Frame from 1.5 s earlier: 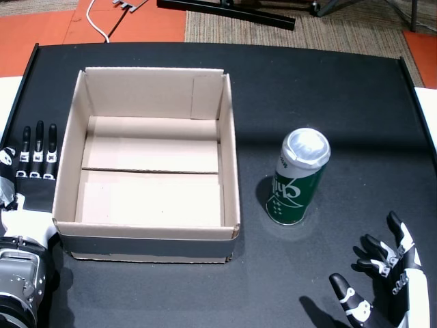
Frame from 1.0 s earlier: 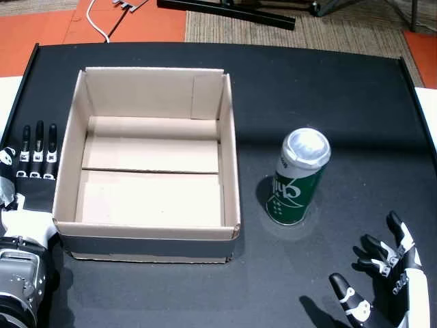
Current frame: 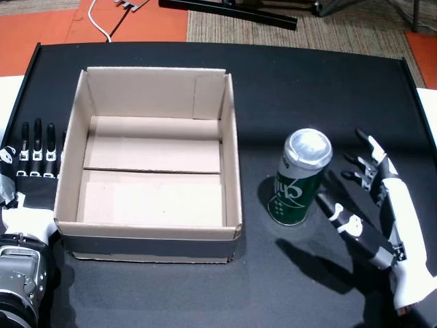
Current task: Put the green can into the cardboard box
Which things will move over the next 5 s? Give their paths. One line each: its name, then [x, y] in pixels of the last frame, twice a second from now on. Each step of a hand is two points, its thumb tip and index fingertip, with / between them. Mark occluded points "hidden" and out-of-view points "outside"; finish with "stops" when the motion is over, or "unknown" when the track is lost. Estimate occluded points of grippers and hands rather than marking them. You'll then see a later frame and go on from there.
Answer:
green can: [299, 176] [299, 176] [299, 176] [299, 176] [296, 176] [290, 175] [284, 174] [288, 172] [300, 151] [313, 100] [324, 60]
right robot hand: [319, 195]/[358, 131] [296, 173]/[331, 110] [273, 150]/[305, 89] [266, 143]/[296, 85] [256, 154]/[288, 94] [246, 157]/[276, 104] [236, 159]/[264, 113] [245, 152]/[267, 124] [262, 128]/[279, 112] [273, 88]/[292, 65] [281, 56]/[302, 27]

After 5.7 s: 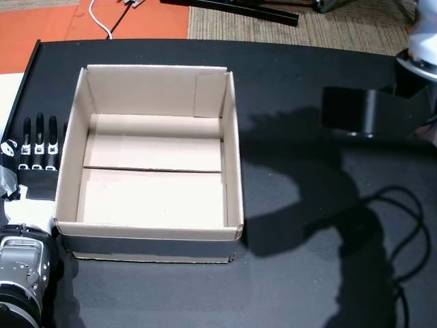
green can: hidden hidden hidden hidden [106, 79] [146, 121] [175, 154] [165, 168] [154, 169] stops
open cardboard box: [152, 165] [154, 164] [158, 163] [160, 163] [163, 162] [168, 162] stops
left robot hand: [12, 142]/[27, 118] [13, 143]/[29, 119] [16, 141]/[33, 118] [18, 142]/[33, 117] [19, 142]/[34, 117] [23, 142]/[37, 117] [25, 142]/[40, 117] stops
right robot hand: outside outside [70, 1]/[85, 0] [59, 57]/[69, 15] [59, 116]/[63, 44] [101, 151]/[105, 101] [127, 168]/[134, 125] [118, 172]/[135, 119] [95, 128]/[119, 64] [76, 70]/[104, 0] outside

